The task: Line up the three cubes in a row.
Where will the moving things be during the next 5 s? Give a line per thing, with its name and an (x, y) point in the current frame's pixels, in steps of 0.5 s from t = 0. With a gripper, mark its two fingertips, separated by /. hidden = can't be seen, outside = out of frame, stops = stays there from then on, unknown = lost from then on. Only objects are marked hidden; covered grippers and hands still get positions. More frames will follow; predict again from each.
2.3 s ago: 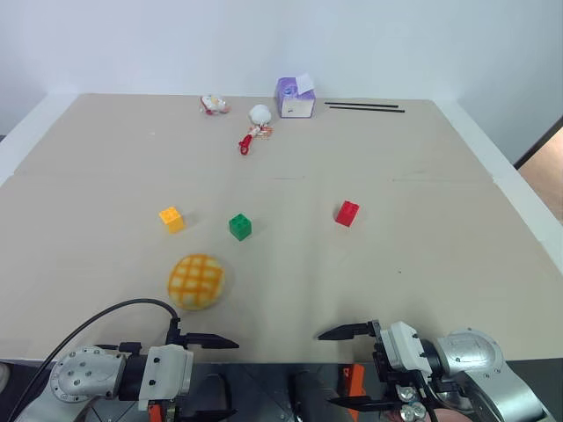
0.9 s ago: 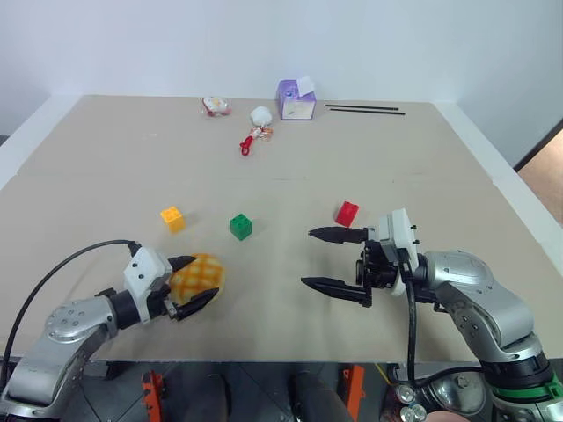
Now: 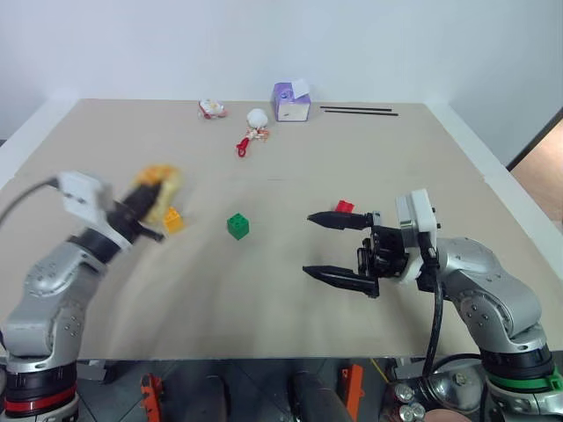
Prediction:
round bread bun: (156, 193) (61, 224) (45, 249) (38, 253) stops
red cube: (342, 213) hidden (347, 214) (342, 212) (339, 210) (340, 211) (331, 217) (319, 249) (314, 278) stops
left gripper: (155, 182)/(162, 183) (55, 212)/(65, 208) (17, 221)/(41, 214) (143, 203)/(175, 215) (248, 206)/(276, 236) (257, 211)/(284, 241) (257, 226)/(279, 261) (256, 243)/(270, 285) (252, 245)/(264, 286) (233, 221)/(256, 247) (223, 211)/(253, 228)
right gripper: (307, 217)/(303, 268) (286, 187)/(277, 235) (299, 180)/(286, 221) (338, 186)/(321, 214) (349, 197)/(333, 219) (343, 202)/(332, 217) (332, 206)/(325, 222) (318, 236)/(314, 256) (308, 257)/(309, 283) (303, 222)/(301, 256) (299, 198)/(295, 238)

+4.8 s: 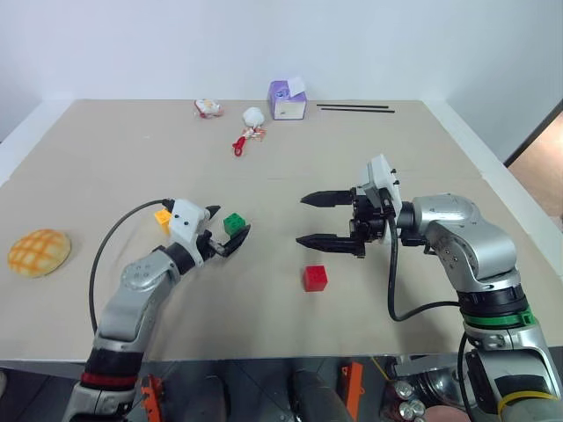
green cube: (234, 226) (234, 226) (233, 224) (250, 274) (261, 285) stops
left gripper: (221, 207)/(251, 224) (225, 217)/(257, 235) (229, 220)/(250, 226) (255, 265)/(265, 285) (266, 275)/(275, 298) (270, 270)/(278, 292) (272, 262)/(278, 296) (218, 219)/(234, 250) (164, 200)/(189, 221) (159, 209)/(187, 228) (166, 217)/(195, 234)
right gripper: (300, 200)/(296, 240) (298, 194)/(293, 234) (298, 194)/(293, 236) (308, 228)/(310, 274) (312, 238)/(316, 284) (313, 239)/(318, 285) (313, 238)/(318, 284) (309, 218)/(310, 262) (304, 202)/(302, 246) stops

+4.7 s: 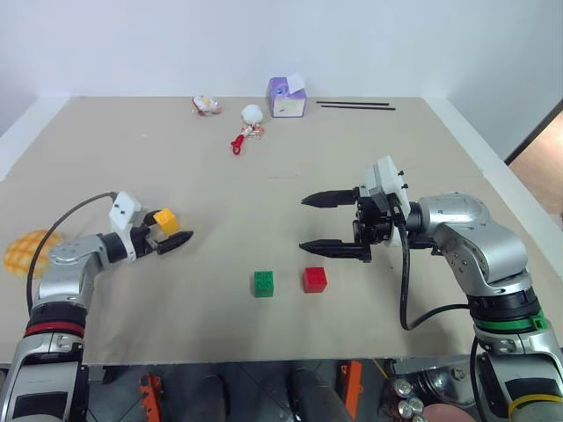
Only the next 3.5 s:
yellow cube: (166, 222) (172, 225) (179, 231) (191, 248) (203, 266) (213, 278) stops
left gripper: (163, 211)/(194, 232) (169, 221)/(195, 235) (178, 229)/(196, 237) (195, 244)/(206, 264) (212, 259)/(216, 291) (225, 271)/(224, 312) (210, 201)/(224, 230) (186, 164)/(213, 176)
right gripper: (301, 202)/(298, 245) (301, 200)/(298, 244) (303, 202)/(300, 247) (305, 217)/(306, 263) (308, 231)/(312, 280) (311, 243)/(317, 293) (315, 223)/(314, 270) (323, 191)/(308, 229)

